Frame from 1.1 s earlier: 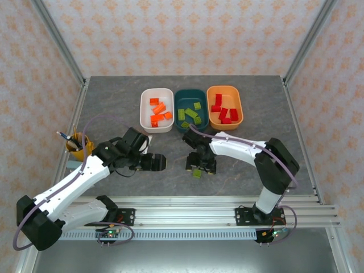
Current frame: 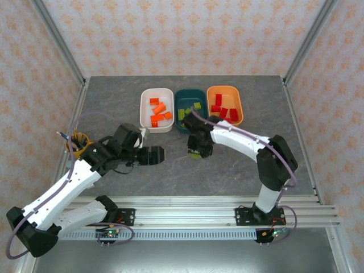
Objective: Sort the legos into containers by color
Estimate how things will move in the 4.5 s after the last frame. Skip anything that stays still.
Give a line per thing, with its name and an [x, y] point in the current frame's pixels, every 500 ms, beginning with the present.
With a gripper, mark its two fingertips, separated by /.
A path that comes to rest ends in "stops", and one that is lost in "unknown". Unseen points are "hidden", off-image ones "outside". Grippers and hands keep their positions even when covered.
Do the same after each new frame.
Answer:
green lego brick: [196, 154] [190, 113] [188, 104] stops
robot's left gripper: [146, 157]/[163, 156] [131, 131]/[151, 127] [144, 113]/[164, 110] [147, 112]/[167, 109] [148, 118]/[170, 115] [132, 122]/[156, 118] [109, 134]/[131, 131] [102, 130]/[123, 126] [101, 134]/[120, 129] [104, 127]/[124, 123]
robot's right gripper: [193, 153]/[199, 154] [190, 106]/[195, 108] [186, 101]/[190, 103] [182, 96]/[192, 100] [208, 88]/[228, 96] [248, 121]/[271, 131] [257, 134]/[278, 143] [256, 129]/[275, 137] [250, 130]/[269, 136] [250, 125]/[269, 131]

